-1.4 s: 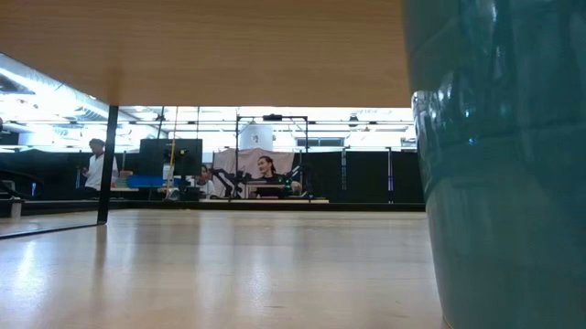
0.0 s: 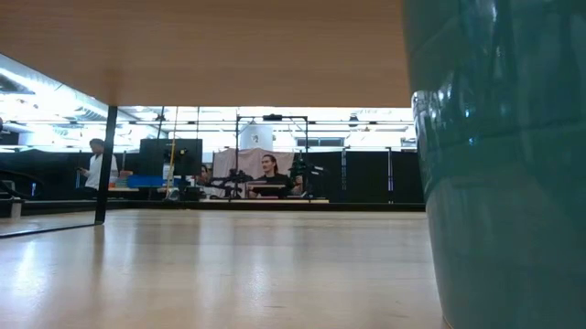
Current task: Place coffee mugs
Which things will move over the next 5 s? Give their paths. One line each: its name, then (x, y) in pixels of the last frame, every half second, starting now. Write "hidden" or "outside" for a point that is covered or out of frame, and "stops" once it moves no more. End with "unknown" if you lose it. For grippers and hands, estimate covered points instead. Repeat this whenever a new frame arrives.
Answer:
teal ceramic mug: (522, 155) (522, 155) (522, 155) (522, 155) (530, 155) (529, 154) (535, 149) (546, 113) hidden hidden hidden

